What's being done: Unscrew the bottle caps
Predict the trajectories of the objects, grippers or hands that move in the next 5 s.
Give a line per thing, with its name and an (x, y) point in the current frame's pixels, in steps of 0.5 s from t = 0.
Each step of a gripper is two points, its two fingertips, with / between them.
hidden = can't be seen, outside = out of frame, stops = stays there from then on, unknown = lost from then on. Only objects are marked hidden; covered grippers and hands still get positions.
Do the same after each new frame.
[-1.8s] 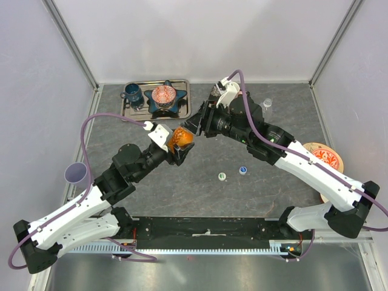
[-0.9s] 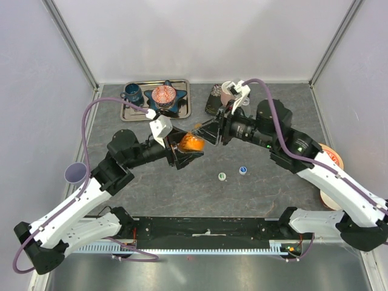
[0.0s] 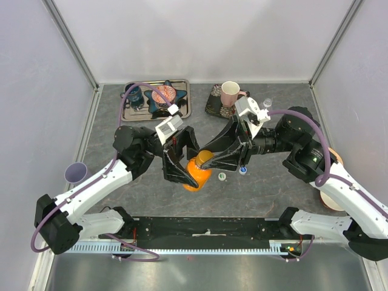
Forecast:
orange juice bottle: (198, 173) (198, 167) (193, 148) (189, 131) (187, 130) (187, 131) (191, 139) (194, 148) (197, 159) (197, 155) (185, 153)
orange bottle cap: (205, 158) (207, 151) hidden hidden hidden hidden hidden hidden (210, 146) (219, 146) (223, 142)
robot's left gripper: (211, 168)/(199, 183) (210, 162)/(202, 177) (206, 144)/(209, 160) (187, 125)/(201, 138) (183, 122)/(198, 134) (183, 123)/(198, 136) (184, 125)/(198, 138) (195, 133)/(204, 151) (210, 154)/(201, 170) (208, 155)/(198, 171) (201, 150)/(198, 166)
robot's right gripper: (202, 163)/(200, 152) (204, 161)/(205, 140) (200, 124)/(213, 109) (192, 116)/(209, 111) (187, 115)/(203, 111) (188, 114)/(199, 111) (189, 117)/(196, 115) (195, 128)/(200, 122) (207, 150)/(208, 139) (213, 156)/(213, 145) (230, 124)/(237, 118)

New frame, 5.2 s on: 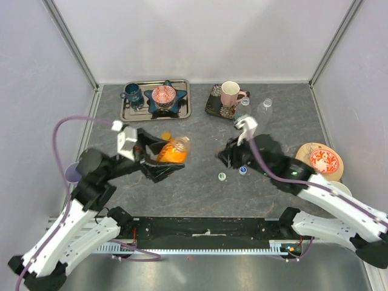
orange juice bottle: (173, 152) (165, 153) (158, 154) (163, 154) (171, 153) (179, 153) (180, 153) (185, 146) hidden hidden (212, 126)
robot's left gripper: (181, 145)/(185, 163) (162, 147)/(171, 160) (160, 148)/(170, 161) (162, 149)/(171, 162) (177, 151)/(184, 165) (187, 149)/(192, 163) (187, 148)/(192, 163) (180, 142)/(190, 160) (148, 142)/(166, 153) (137, 152)/(155, 164) (138, 154)/(155, 166)
robot's right gripper: (217, 154)/(224, 150) (207, 170)/(213, 167) (205, 174)/(211, 172) (202, 176)/(214, 171) (199, 119)/(214, 113) (185, 147)/(195, 138) (187, 148)/(191, 144) (190, 144)/(195, 140) (209, 113)/(218, 111) (213, 123)/(221, 122) (211, 123)/(218, 122)

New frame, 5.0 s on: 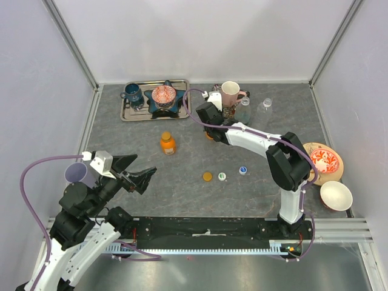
orange juice bottle: (168, 144) (168, 144) (168, 144) (168, 144) (168, 144) (168, 144) (175, 141) (189, 136) (199, 152) (197, 154) (195, 153)
orange bottle cap: (166, 136) (166, 136) (166, 136) (166, 136) (166, 136) hidden hidden (198, 126) (211, 141) (209, 143) (206, 142)
robot's left gripper: (138, 154)/(155, 166) (139, 154)/(157, 166) (141, 154)/(159, 165) (133, 154)/(153, 161) (128, 156)/(147, 161) (128, 156)/(147, 161) (128, 156)/(147, 161) (136, 138)/(157, 144) (191, 130)/(197, 149) (202, 142)/(200, 162) (204, 149)/(202, 164)
robot's right gripper: (211, 122)/(218, 122) (210, 120)/(219, 120) (208, 124)/(223, 122) (176, 123)/(192, 117) (161, 139)/(178, 131) (160, 140)/(175, 134) (167, 140)/(175, 137) (193, 130)/(202, 127) (206, 145)/(213, 140) (202, 149)/(208, 143) (199, 147)/(205, 141)

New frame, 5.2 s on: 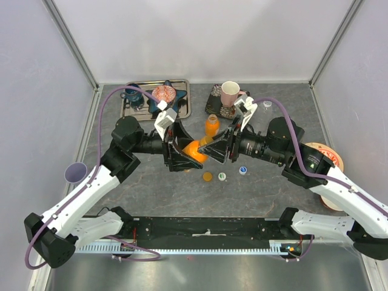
orange juice bottle: (195, 153) (196, 153) (194, 149) (191, 145) (189, 141) (189, 142) (198, 152) (201, 159) (201, 163) (202, 159) (198, 151)
robot's left gripper: (205, 151)/(203, 166) (205, 150)/(206, 166) (196, 137)/(207, 151) (189, 133)/(203, 146) (188, 133)/(202, 145) (188, 134)/(202, 146) (204, 144)/(210, 161) (215, 173)/(204, 188) (212, 178)/(200, 192) (210, 156)/(210, 172) (195, 134)/(207, 148)
robot's right gripper: (200, 147)/(205, 141) (199, 136)/(213, 125) (198, 117)/(215, 114) (193, 120)/(207, 118) (189, 125)/(202, 123) (192, 126)/(200, 125) (198, 139)/(204, 133) (200, 168)/(198, 156) (203, 181)/(200, 158) (207, 135)/(219, 116) (195, 121)/(212, 116)

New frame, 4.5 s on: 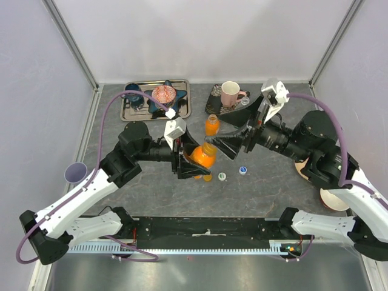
orange juice bottle: (202, 159) (198, 151) (193, 143) (191, 139) (188, 143) (195, 158) (197, 167) (196, 172) (199, 158) (199, 145) (195, 140)
orange bottle cap: (210, 147) (204, 138) (199, 128) hidden (195, 129) (204, 143) (207, 155) (207, 162) (209, 146) (210, 134) hidden
robot's left gripper: (210, 155)/(210, 171) (195, 134)/(206, 148) (191, 131)/(204, 145) (191, 132)/(203, 145) (189, 134)/(202, 147) (208, 151)/(206, 168) (211, 173)/(196, 187) (209, 174)/(196, 187) (211, 162)/(204, 178) (204, 136)/(213, 152) (193, 130)/(206, 144)
robot's right gripper: (207, 135)/(219, 115) (195, 121)/(211, 116) (192, 124)/(205, 120) (191, 124)/(203, 121) (192, 127)/(197, 125) (199, 145)/(201, 136) (205, 170)/(203, 158) (207, 177)/(203, 157) (208, 167)/(210, 138) (200, 121)/(217, 111) (197, 120)/(212, 115)

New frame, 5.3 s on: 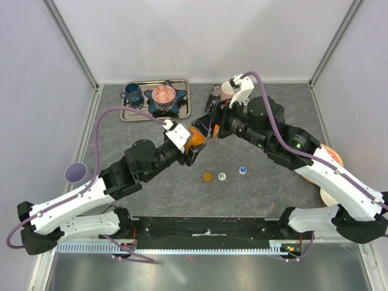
orange juice bottle: (194, 138) (193, 138) (193, 139) (190, 145) (194, 155) (194, 156) (171, 153) (148, 150) (144, 149) (147, 150) (173, 157)
orange bottle cap: hidden hidden hidden (199, 130) (210, 146) (225, 152) hidden hidden hidden (189, 175) (189, 175)
robot's left gripper: (192, 129)/(205, 143) (191, 130)/(204, 144) (190, 130)/(204, 144) (192, 134)/(204, 150) (213, 163)/(205, 180) (207, 152)/(203, 167) (155, 134)/(166, 145) (145, 143)/(158, 151) (145, 144)/(158, 152) (148, 145)/(161, 153) (191, 159)/(194, 173)
robot's right gripper: (194, 121)/(209, 116) (195, 121)/(204, 118) (195, 123)/(203, 121) (195, 130)/(200, 126) (206, 158)/(206, 147) (225, 143)/(229, 133) (202, 166)/(208, 162) (188, 173)/(194, 170) (181, 174)/(192, 169) (182, 139)/(199, 134) (189, 131)/(203, 119)

